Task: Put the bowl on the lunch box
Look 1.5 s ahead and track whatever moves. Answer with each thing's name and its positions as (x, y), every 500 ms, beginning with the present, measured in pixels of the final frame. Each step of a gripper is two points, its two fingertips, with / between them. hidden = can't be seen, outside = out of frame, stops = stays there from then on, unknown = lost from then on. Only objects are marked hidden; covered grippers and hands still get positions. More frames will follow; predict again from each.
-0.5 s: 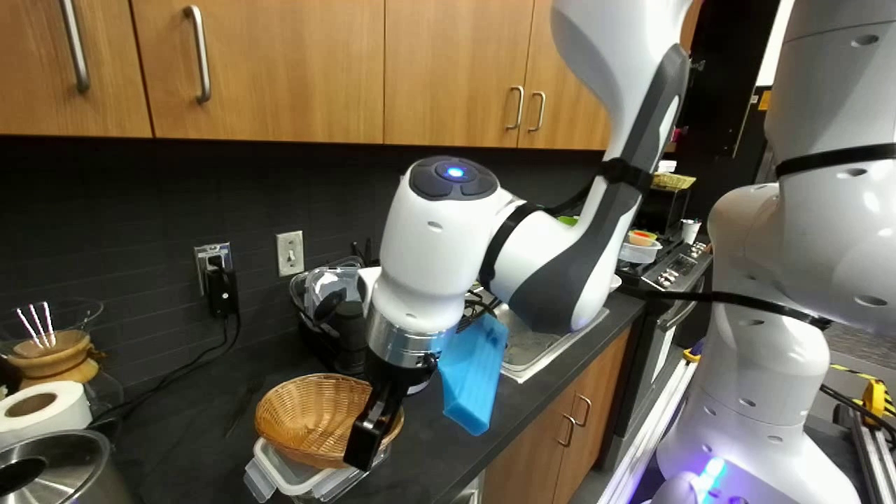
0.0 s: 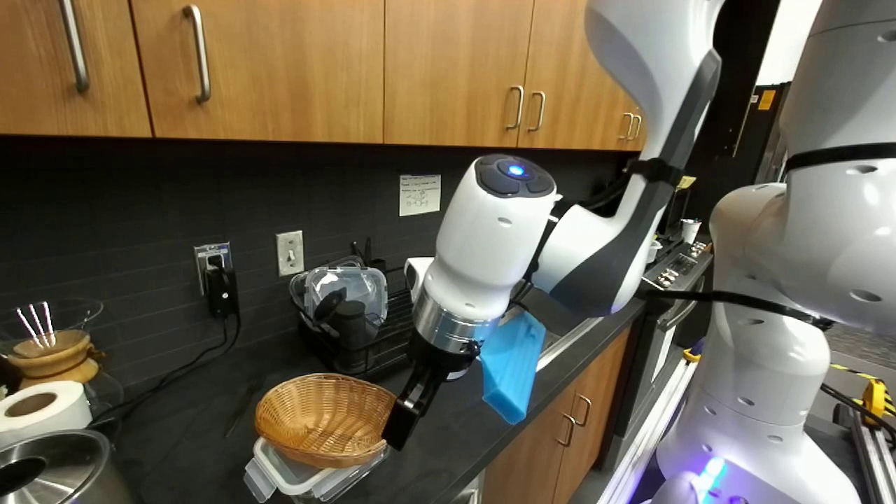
black robot gripper: (392, 445)/(421, 400) (393, 419)/(427, 380) (412, 387)/(447, 359) (423, 388)/(456, 365)

